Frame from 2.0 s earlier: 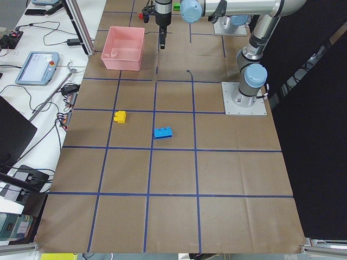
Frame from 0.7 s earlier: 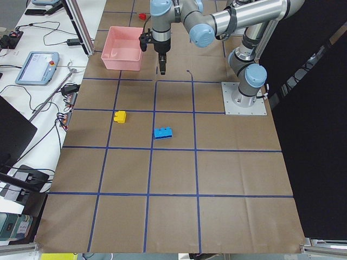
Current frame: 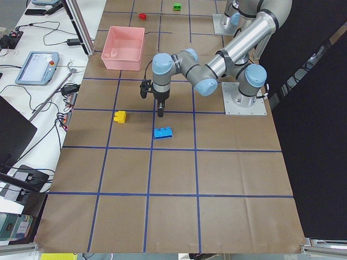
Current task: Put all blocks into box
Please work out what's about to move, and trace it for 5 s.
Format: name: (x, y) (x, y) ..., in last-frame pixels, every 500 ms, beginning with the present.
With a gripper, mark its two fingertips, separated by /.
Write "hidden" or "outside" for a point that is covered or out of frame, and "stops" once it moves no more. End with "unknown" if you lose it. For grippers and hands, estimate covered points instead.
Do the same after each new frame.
blue block: (163, 133) (163, 133) (162, 133) (160, 134) (149, 116) (133, 87) (116, 58) (116, 57) (117, 57) (118, 58) hidden
robot's left gripper: (161, 116)/(162, 102) (159, 138)/(162, 125) (161, 141)/(163, 129) (160, 140)/(162, 131) (154, 132)/(156, 123) (135, 99)/(137, 90) (117, 66)/(120, 58) (113, 51)/(116, 44) (117, 53)/(121, 44) (115, 54)/(120, 45) (113, 76)/(123, 67)

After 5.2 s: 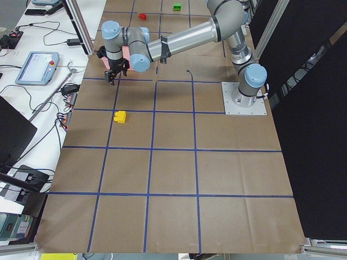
yellow block: (120, 116) (120, 116) (120, 116) (120, 116) (120, 116) (120, 115) (122, 102) (124, 81) hidden hidden hidden
robot's left gripper: (114, 89)/(126, 81) (112, 105)/(128, 103) (113, 113)/(129, 112) (115, 118)/(130, 117) (115, 119)/(129, 118) (116, 118)/(126, 116) (117, 110)/(126, 108) (120, 83)/(128, 79) (122, 60)/(128, 55) (126, 55)/(132, 49) (131, 47)/(140, 39)

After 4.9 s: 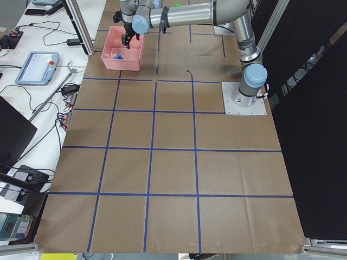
robot's left gripper: (128, 50)/(137, 42) (140, 39)/(147, 31) (150, 35)/(155, 25) (163, 40)/(166, 30) (166, 41)/(168, 31) stops

